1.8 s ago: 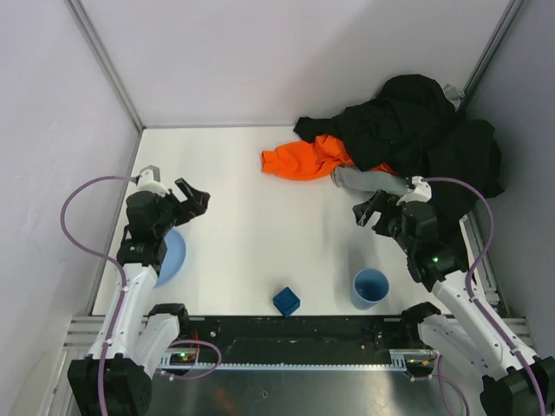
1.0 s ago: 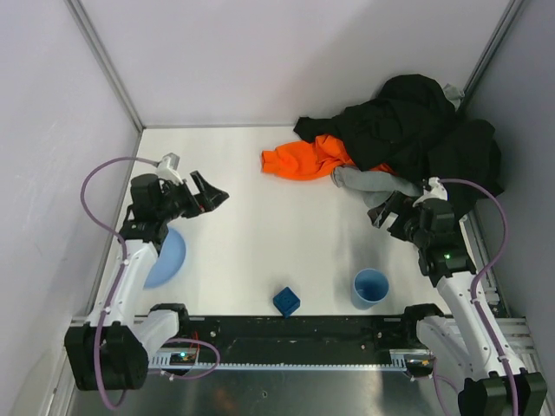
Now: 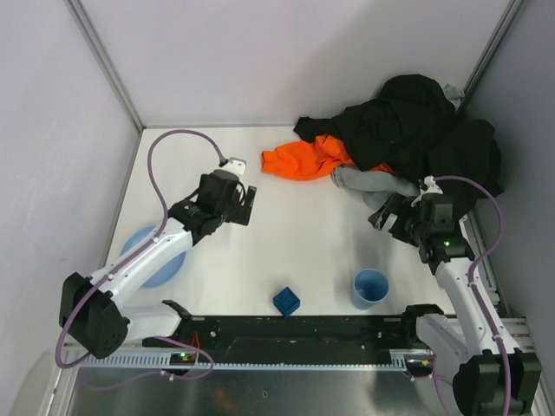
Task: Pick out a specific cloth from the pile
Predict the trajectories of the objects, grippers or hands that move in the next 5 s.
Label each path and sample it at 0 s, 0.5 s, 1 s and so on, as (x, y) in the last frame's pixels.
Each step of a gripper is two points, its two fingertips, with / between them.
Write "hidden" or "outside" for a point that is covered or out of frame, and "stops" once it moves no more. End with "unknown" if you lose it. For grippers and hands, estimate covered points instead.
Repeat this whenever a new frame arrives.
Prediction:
light grey cloth: (382, 187) (382, 187) (383, 188) (389, 183) (410, 164) (421, 158) (415, 169) (411, 178) (414, 179) stops
orange sweatshirt: (317, 159) (317, 159) (317, 159) (319, 157) (332, 154) (340, 154) (334, 157) (330, 160) stops
black garment: (420, 142) (420, 142) (420, 142) (426, 139) (436, 138) (442, 139) (439, 143) (438, 146) (439, 148) stops
robot's left gripper: (214, 202)/(245, 210) (215, 201)/(246, 209) (226, 206)/(255, 218) (223, 205)/(252, 217) (221, 204)/(250, 216) stops
robot's right gripper: (370, 218)/(395, 228) (361, 200)/(383, 212) (355, 174)/(374, 189) (373, 167)/(373, 167) (411, 111)/(411, 111) (419, 126)/(419, 126) (407, 148)/(413, 152) (390, 165)/(416, 177) (370, 183)/(399, 187) (366, 186)/(392, 184) (381, 184)/(382, 184)

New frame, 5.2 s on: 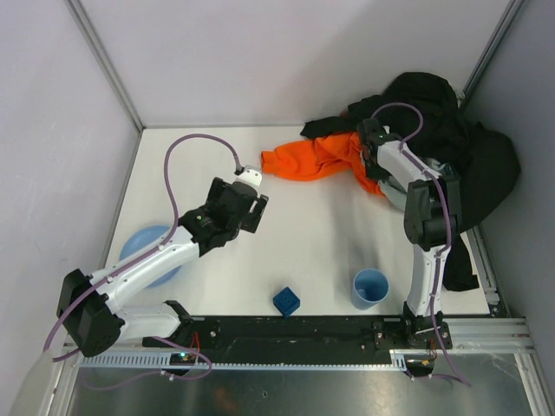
dark grey drawstring cloth: hidden hidden hidden (396, 171) (396, 171) (396, 171) (394, 172) (388, 173) (386, 173) stops
light grey cloth: (418, 180) (427, 170) (436, 158) (442, 152) (439, 156) (436, 159) (434, 164) (432, 170) (435, 172) (443, 165) (444, 162)
orange sweatshirt: (330, 159) (340, 156) (352, 153) (359, 154) (359, 156) (362, 155) (364, 152) (361, 148) (358, 148) (346, 144) (347, 144)
robot's left gripper: (220, 202)/(250, 213) (220, 203)/(250, 213) (220, 204)/(250, 214) (228, 208)/(257, 218) (275, 191)/(300, 197) (331, 192)/(354, 196) (357, 197)/(378, 200) (324, 168)/(344, 163) (315, 171)/(337, 167) (330, 188)/(353, 187) (329, 183)/(350, 179)
robot's right gripper: (383, 180)/(384, 180) (414, 132)/(415, 132) (442, 101)/(443, 101) (434, 131)/(435, 131) (430, 135)/(431, 136) (424, 139)/(429, 144) (417, 141)/(431, 152) (415, 148)/(433, 161) (403, 154)/(426, 166) (365, 173)/(386, 180) (357, 181)/(373, 194)

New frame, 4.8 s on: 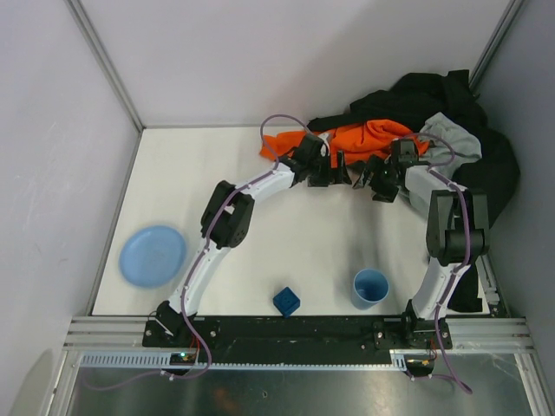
light grey cloth: (444, 162) (445, 162) (441, 156) (439, 153) (437, 151) (436, 150) (436, 154) (437, 158) stops
robot's left gripper: (329, 184)/(351, 182) (331, 181)/(352, 176) (337, 179)/(356, 173) (345, 177)/(364, 172) (355, 170)/(368, 162) (356, 164)/(356, 163) (348, 173)/(348, 173) (320, 203)/(320, 203) (338, 195)/(354, 187) (359, 183)/(375, 175) (363, 173)/(370, 169)
robot's right gripper: (355, 187)/(373, 197) (367, 168)/(380, 183) (375, 159)/(375, 159) (374, 139)/(374, 139) (373, 140)/(374, 140) (373, 139)/(374, 140) (375, 144)/(375, 145) (374, 152)/(375, 152) stops

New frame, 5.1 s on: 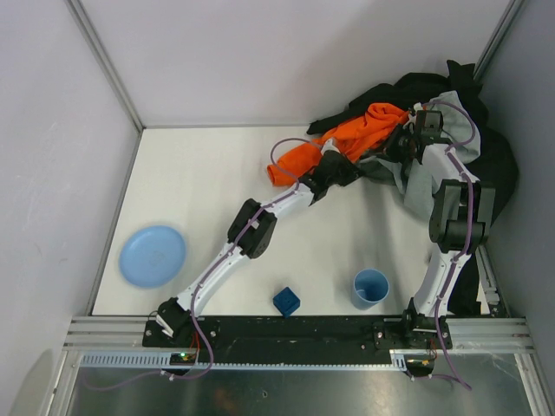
dark grey drawstring cloth: (376, 168) (373, 169) (363, 166) (352, 169) (321, 160) (273, 129) (273, 135) (235, 155) (219, 150) (195, 136) (175, 149)
light grey cloth: (437, 159) (437, 159) (436, 169) (433, 177) (431, 181) (427, 186) (426, 190) (430, 188) (432, 185) stops
orange sweatshirt: (340, 142) (340, 143) (348, 144) (352, 153) (356, 165) (349, 176) (345, 183) stops
black garment: (452, 147) (452, 147) (452, 150) (451, 152) (448, 154) (442, 155) stops
robot's left gripper: (363, 172)/(364, 171) (353, 179)/(353, 179) (352, 159)/(352, 159) (354, 141)/(354, 141) (325, 82)/(325, 82) (281, 63)/(281, 63) (251, 74)/(251, 74) (221, 92)/(221, 92) (202, 94)/(202, 94) (169, 62)/(169, 62) (166, 78)/(166, 78)
robot's right gripper: (373, 152)/(374, 153) (373, 152)/(374, 153) (379, 158)/(380, 159) (386, 160)/(388, 161) (393, 167)/(394, 168) (394, 174)/(396, 175) (402, 161)/(419, 174) (381, 186)/(405, 196) (379, 196)/(403, 207) stops

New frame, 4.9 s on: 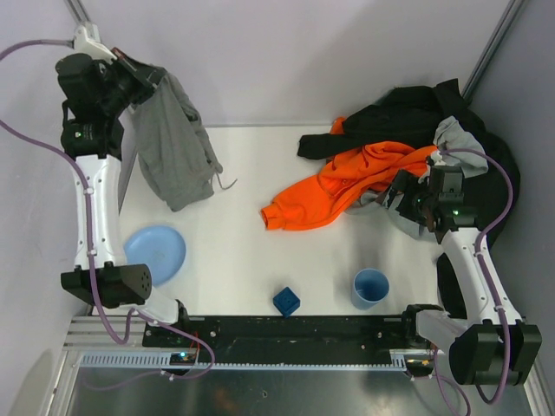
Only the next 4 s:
dark grey drawstring cloth: (173, 144) (189, 185) (191, 189) (196, 195) stops
robot's left gripper: (163, 70)/(163, 70) (184, 142)/(184, 142) (192, 170)/(192, 170) (205, 201)/(205, 201) (205, 202)/(206, 201) (190, 192)/(207, 173) (192, 189)/(210, 171) (214, 197)/(240, 192) (215, 201)/(247, 203)
robot's right gripper: (377, 199)/(402, 210) (374, 206)/(398, 216) (373, 206)/(397, 216) (372, 208)/(397, 218) (372, 210)/(397, 220) (372, 210)/(397, 220) (369, 209)/(393, 219) (362, 212)/(387, 220) (360, 214)/(386, 221)

